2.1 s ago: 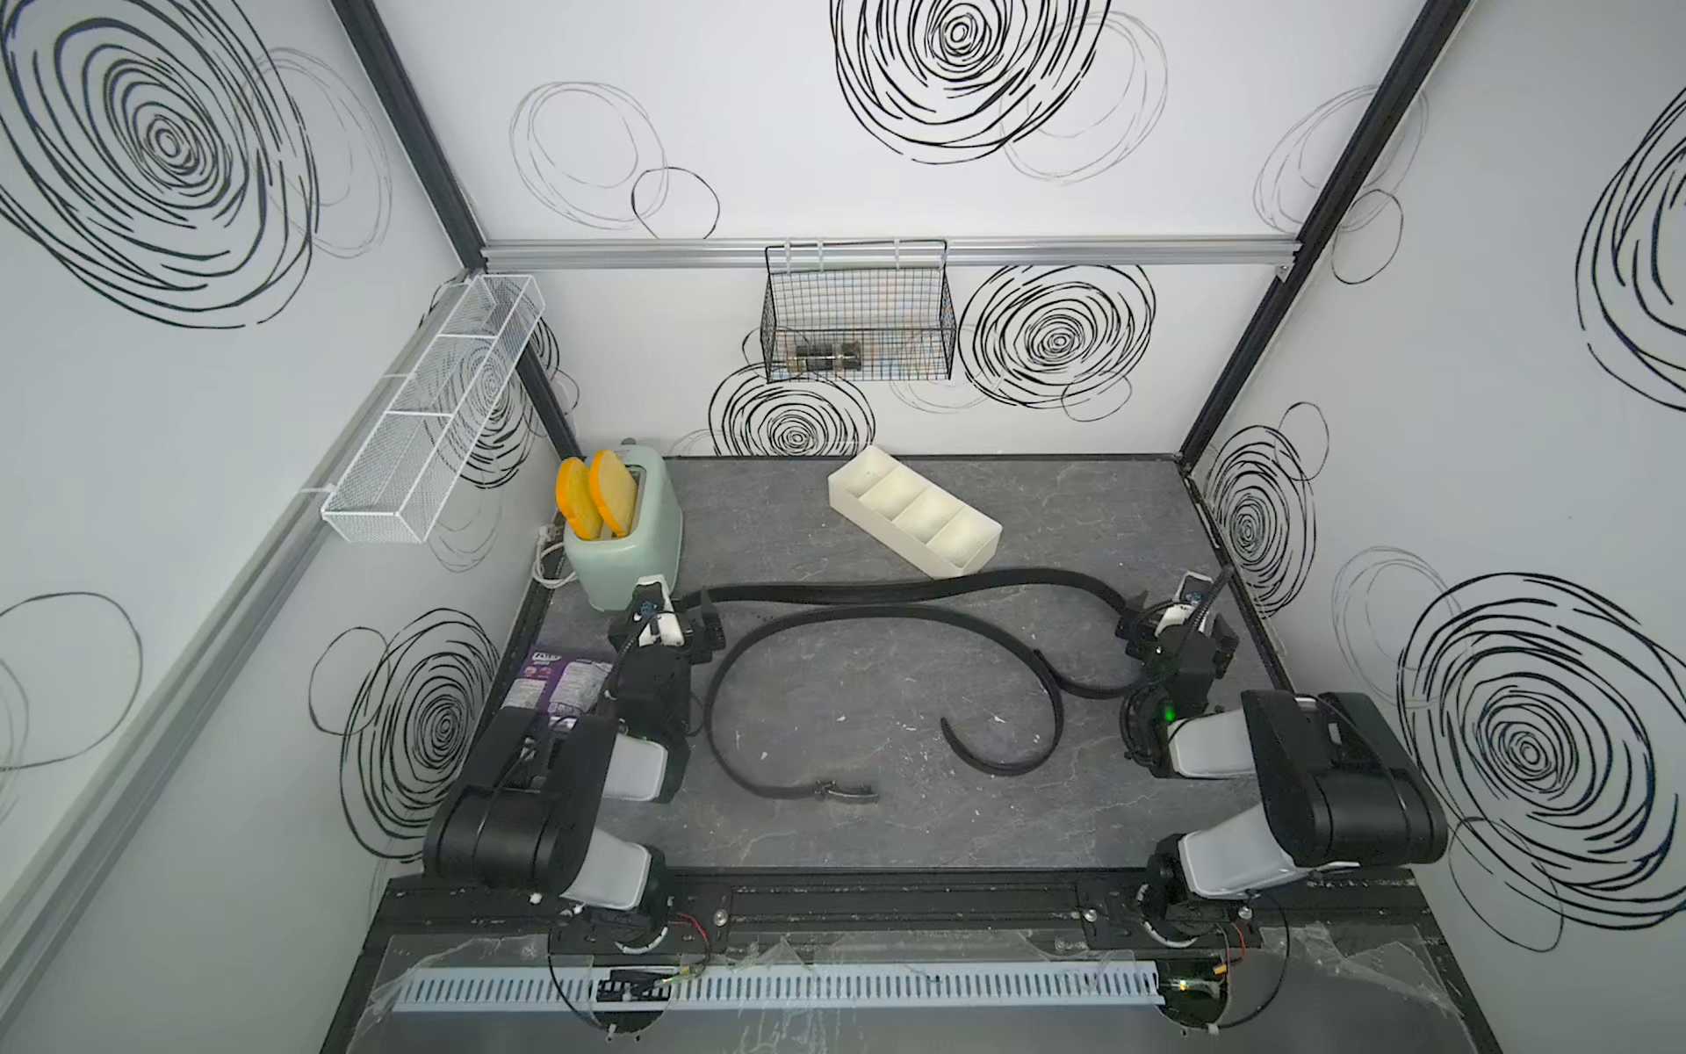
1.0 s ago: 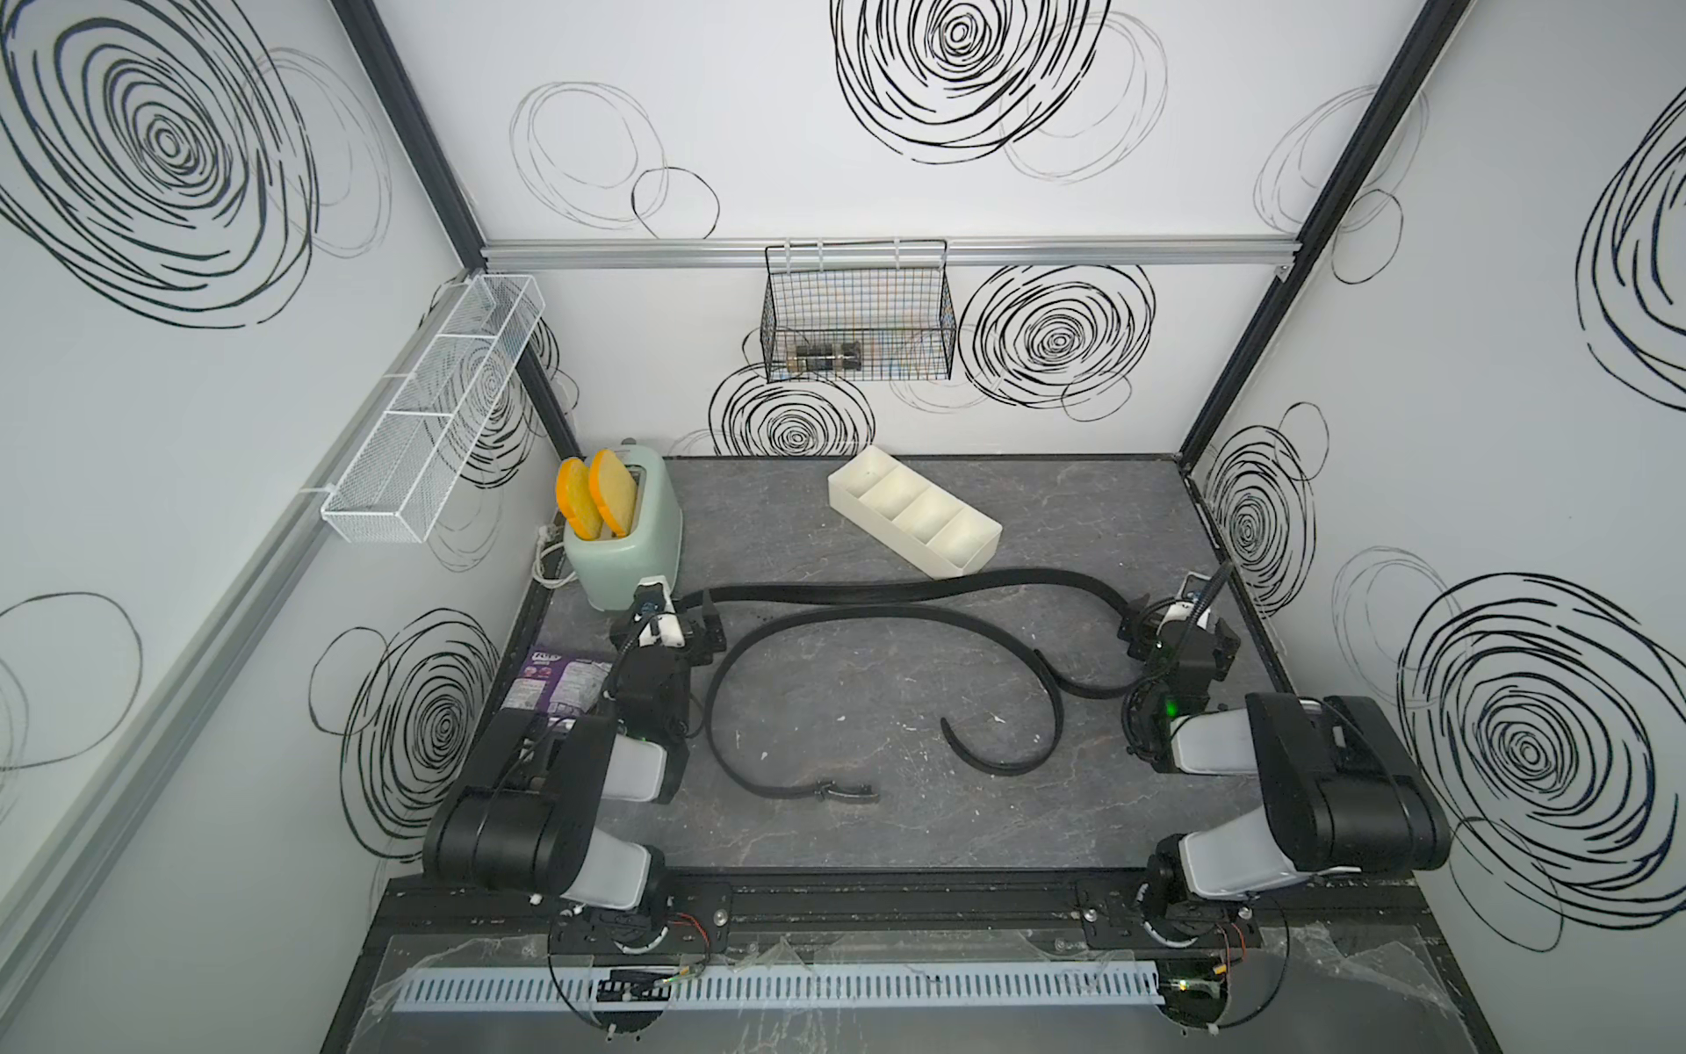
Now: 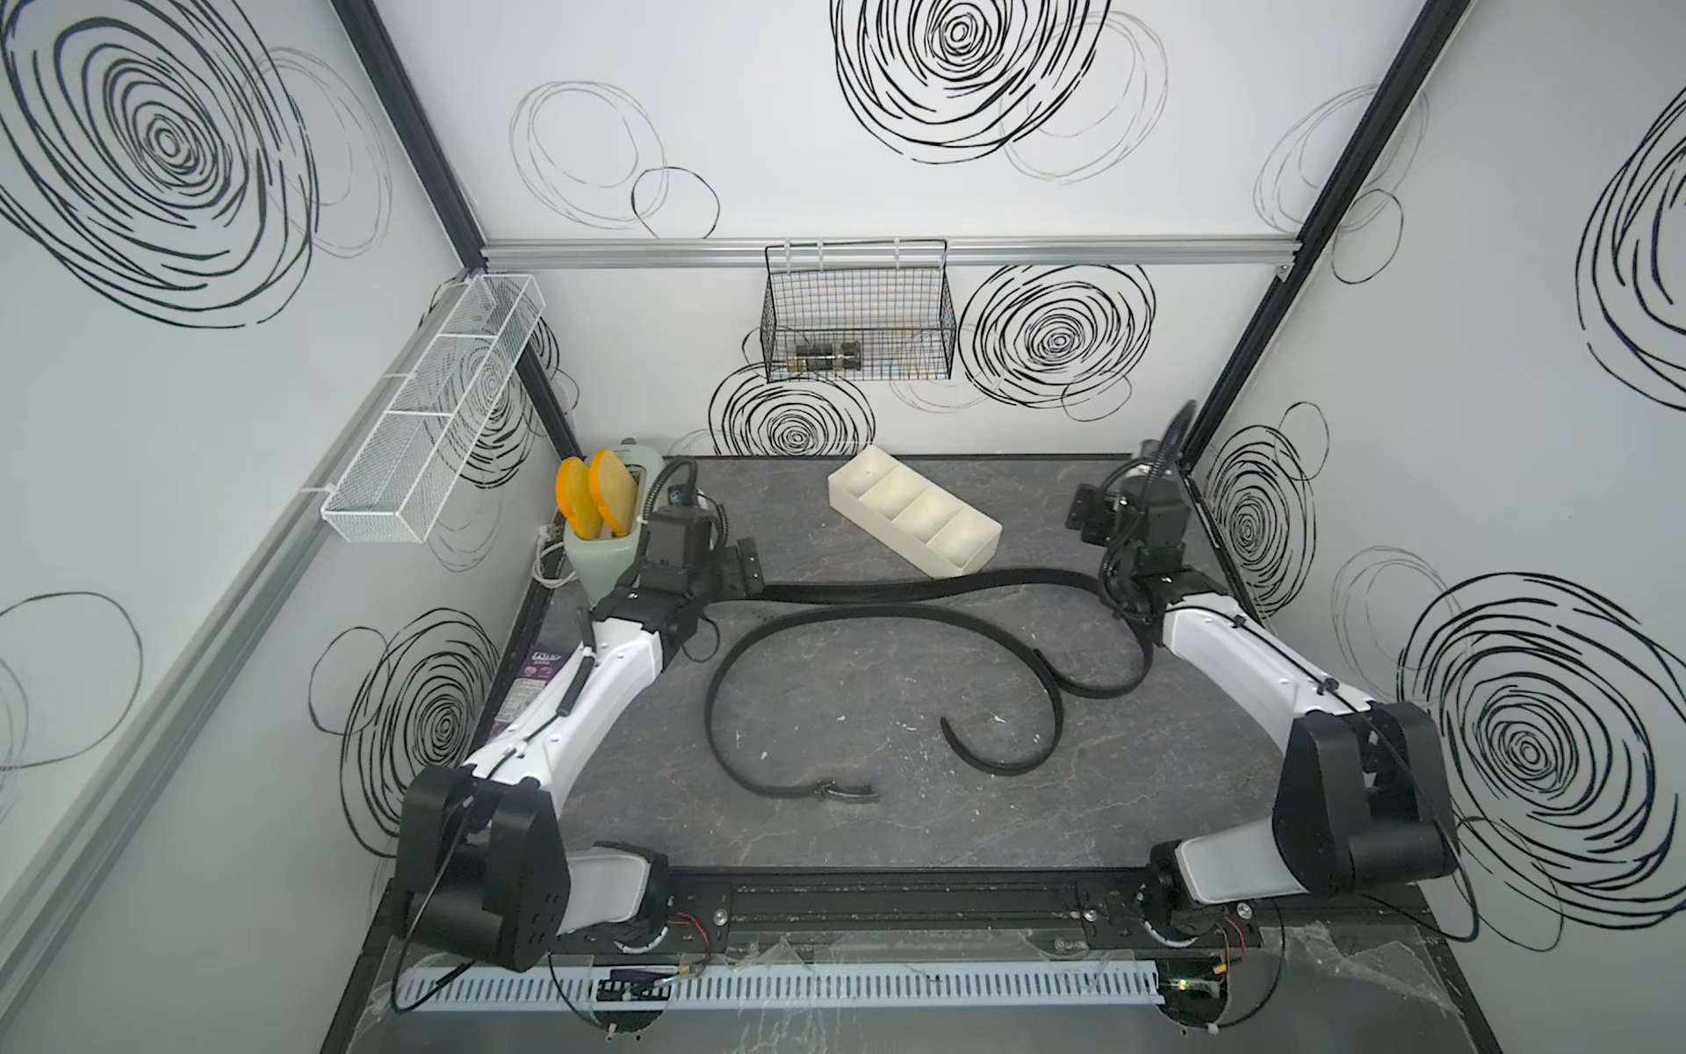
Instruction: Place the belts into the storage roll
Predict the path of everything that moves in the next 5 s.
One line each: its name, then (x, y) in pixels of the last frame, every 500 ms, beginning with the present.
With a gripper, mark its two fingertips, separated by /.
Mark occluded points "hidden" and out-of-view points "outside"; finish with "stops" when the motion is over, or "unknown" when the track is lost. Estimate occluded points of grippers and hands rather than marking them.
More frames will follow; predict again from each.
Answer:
left gripper: (740, 553)/(756, 585) (754, 601)/(758, 640) (749, 635)/(753, 672) (743, 657)/(751, 694) (747, 662)/(754, 699) (752, 665)/(757, 702) (753, 667)/(759, 704) (755, 675)/(756, 710) (763, 686)/(761, 721) (775, 697)/(773, 733) (786, 706)/(785, 743)
right gripper: (1078, 503)/(1104, 535) (962, 597)/(983, 630) (957, 685)/(981, 719) (948, 713)/(972, 745) (935, 742)/(961, 775) (931, 752)/(958, 788) (938, 762)/(959, 793) (926, 685)/(942, 713) (917, 647)/(929, 672) (912, 649)/(924, 672) (896, 650)/(907, 671)

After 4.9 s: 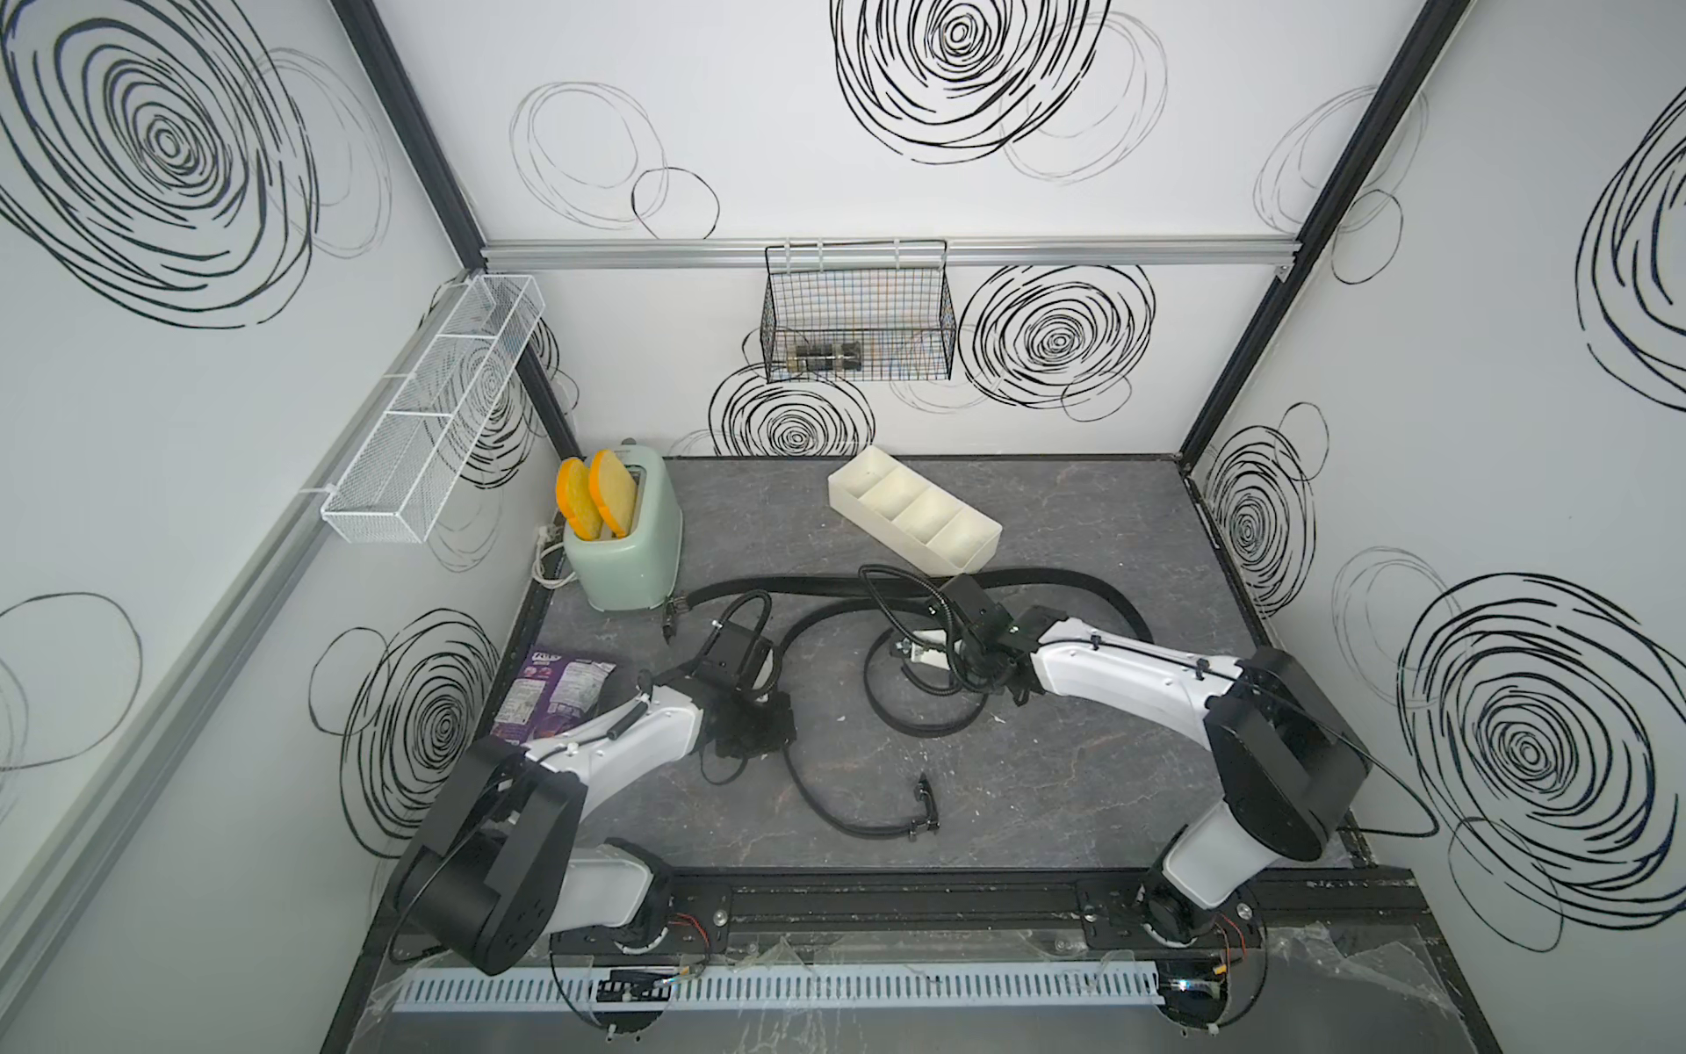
left gripper: (785, 706)/(782, 743) (788, 704)/(793, 740) (788, 704)/(793, 740) (788, 704)/(793, 740) (797, 702)/(806, 736) (806, 700)/(819, 731) (814, 698)/(830, 727) (798, 672)/(809, 701) (822, 630)/(825, 664) (799, 656)/(804, 688) (806, 647)/(811, 678)
right gripper: (909, 651)/(919, 672) (846, 648)/(856, 667) (825, 661)/(835, 680) (814, 659)/(827, 677) (848, 651)/(864, 670) (882, 644)/(901, 662) (909, 638)/(930, 656) (925, 653)/(946, 669) (914, 648)/(938, 661) (908, 643)/(934, 652) (909, 639)/(935, 647)

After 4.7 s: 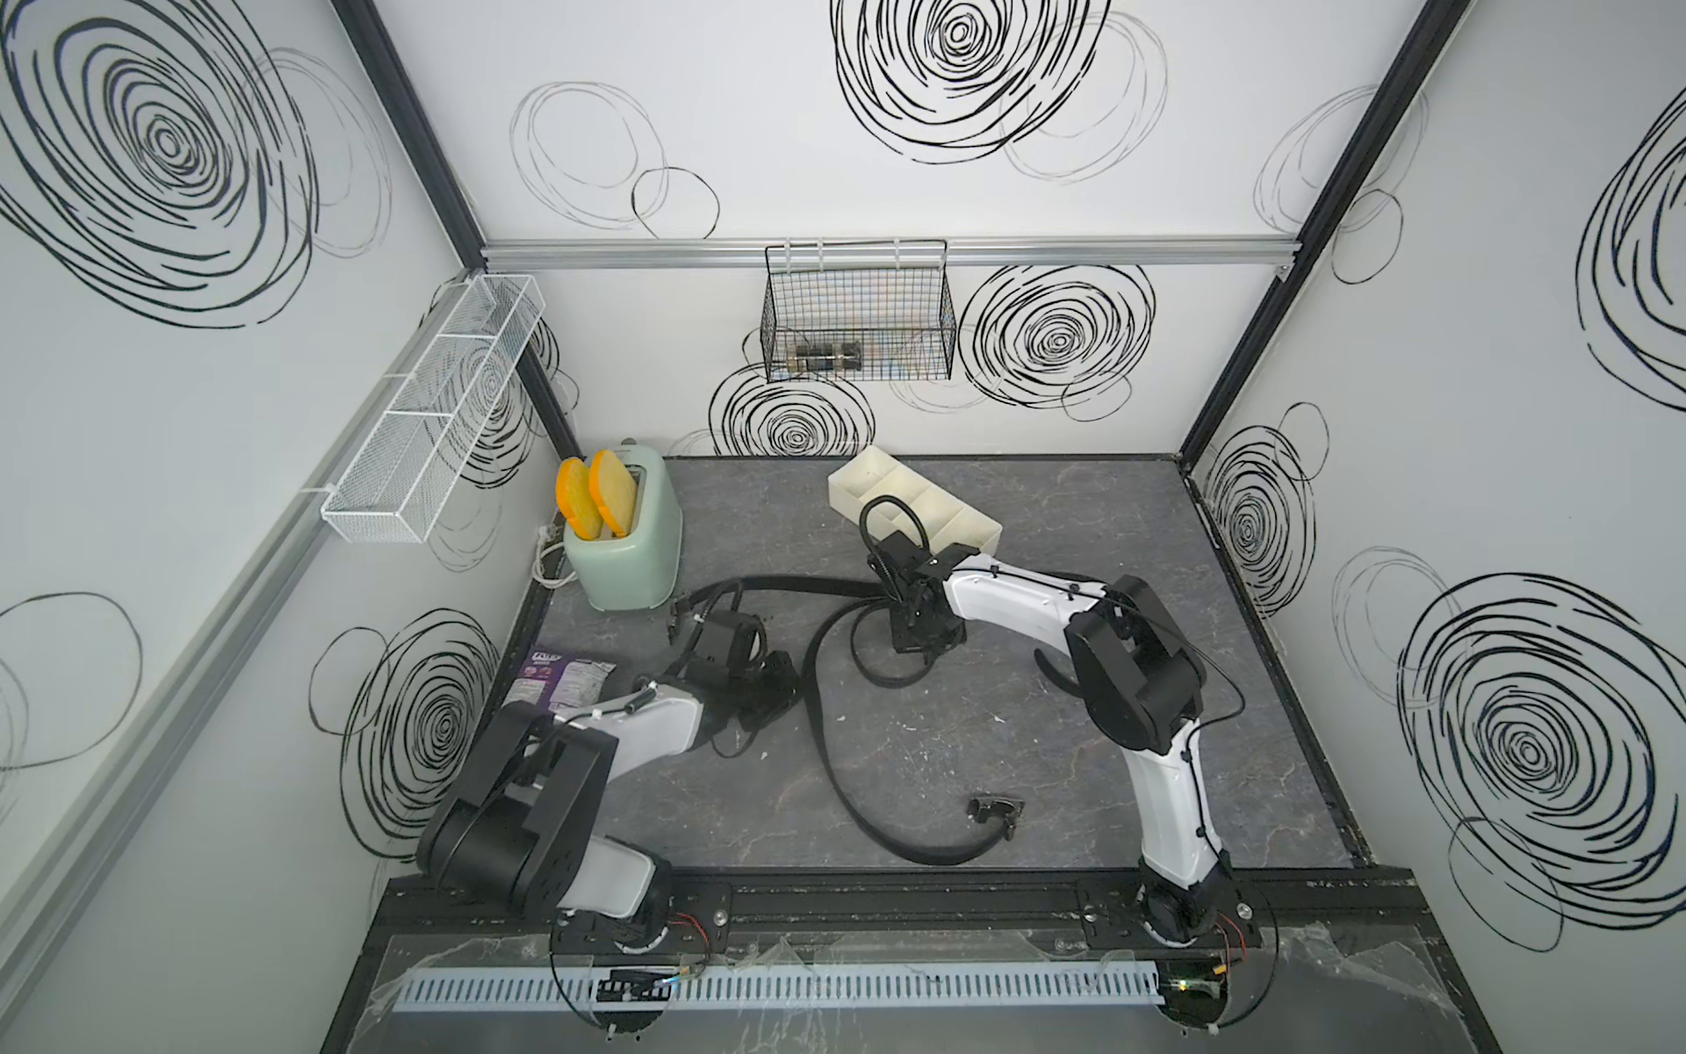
left gripper: (790, 667)/(796, 698) (817, 633)/(821, 665) (843, 600)/(846, 631) (841, 615)/(844, 646) (832, 642)/(835, 674) (824, 669)/(826, 701) (838, 653)/(837, 683) (857, 627)/(852, 654) (877, 601)/(867, 624) stops

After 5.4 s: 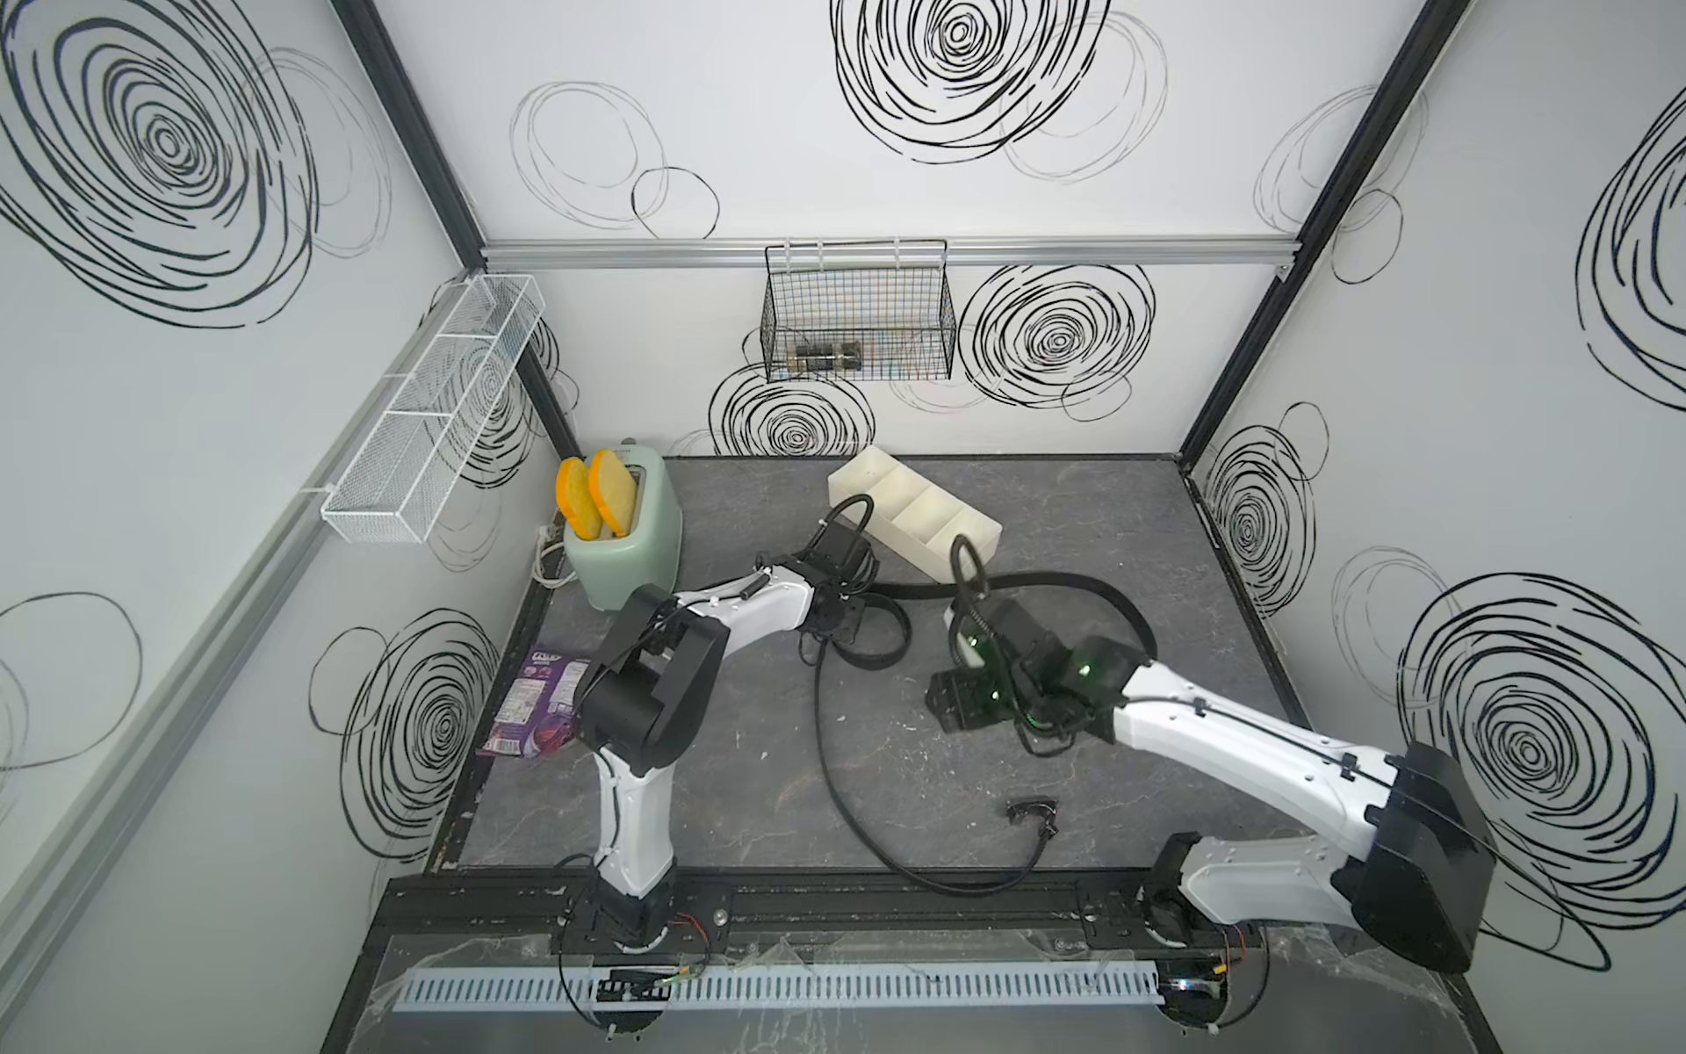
black belt with metal buckle: (906, 743) (902, 745) (903, 729) (912, 676) (924, 684) (933, 691) (932, 697) (918, 700) (904, 702) (895, 707) (890, 711)
left gripper: (853, 609)/(840, 630) (850, 612)/(837, 632) (846, 616)/(833, 634) (838, 624)/(827, 642) (840, 634)/(829, 653) (848, 645)/(836, 663) (855, 653)/(841, 671) (857, 657)/(843, 676) (860, 662)/(845, 681) (865, 668)/(850, 686) (872, 675)/(856, 693)
right gripper: (933, 688)/(948, 727) (852, 771)/(881, 814) (856, 779)/(881, 809) (960, 690)/(978, 709) (982, 653)/(989, 682) (1058, 678)/(1070, 704) (1087, 685)/(1103, 707) (1046, 664)/(1060, 684) (1004, 643)/(1018, 660) (966, 630)/(980, 649) (930, 622)/(946, 646)

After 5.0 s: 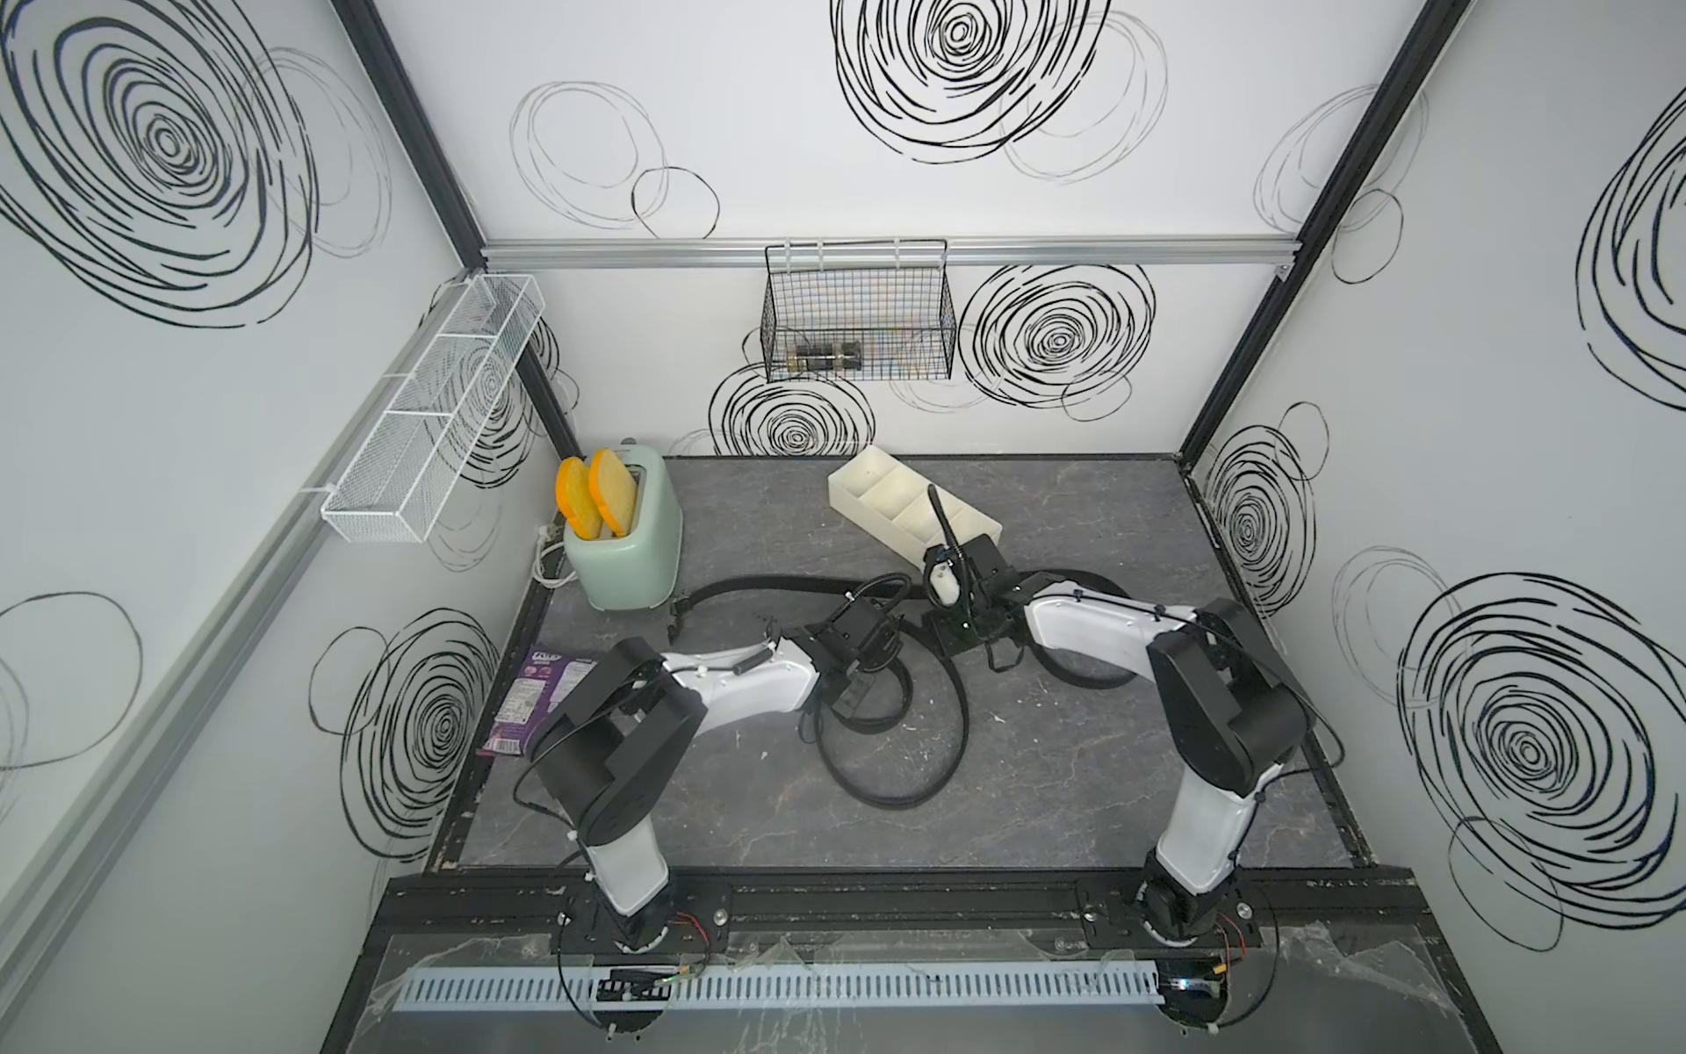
black belt with metal buckle: (890, 711) (890, 711) (896, 709) (908, 707) (920, 705) (929, 707) (932, 717) stops
left gripper: (872, 675)/(856, 693) (872, 675)/(856, 693) (875, 677)/(859, 696) (891, 685)/(875, 704) (907, 693)/(891, 712) (922, 706)/(907, 724) (937, 724)/(921, 741) (951, 743)/(935, 759) stops
right gripper: (930, 622)/(946, 646) (964, 682)/(967, 717) (969, 680)/(969, 711) (991, 658)/(994, 689) (1012, 635)/(1018, 667) (1019, 637)/(1026, 668) (1003, 674)/(1010, 706) (988, 711)/(993, 743) (986, 714)/(991, 745) (989, 727)/(992, 757) (979, 738)/(982, 765)

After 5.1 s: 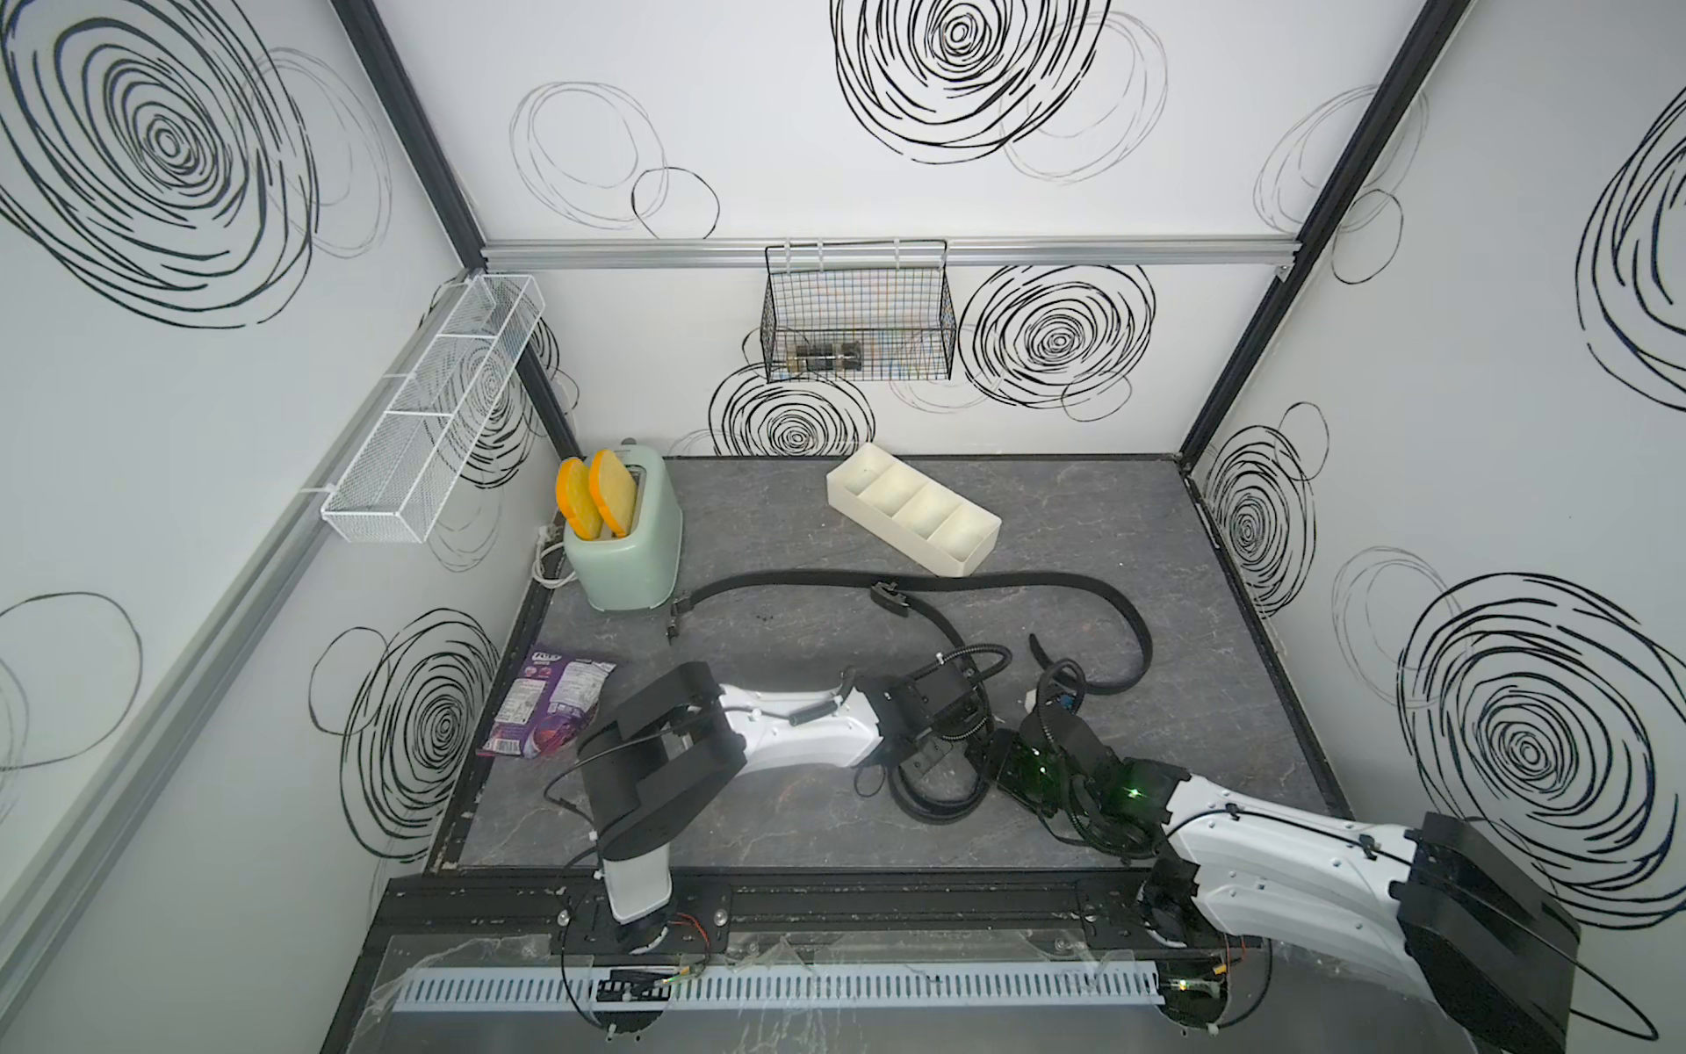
black belt with metal buckle: (938, 727) (938, 727) (931, 723) (888, 733) (894, 710) (900, 687) (906, 664) stops
left gripper: (948, 738)/(933, 754) (948, 740)/(933, 756) (895, 680)/(876, 713) (793, 596)/(793, 630) (810, 624)/(800, 653) (826, 653)/(807, 675) (843, 682)/(814, 698) (882, 705)/(866, 727) (904, 688)/(895, 718) (897, 664)/(888, 694) (886, 640)/(875, 668)
right gripper: (977, 740)/(980, 767) (983, 748)/(988, 777) (953, 734)/(963, 765) (880, 711)/(893, 740) (905, 692)/(921, 716) (931, 673)/(949, 691) (956, 653)/(977, 667) (926, 638)/(949, 649) stops

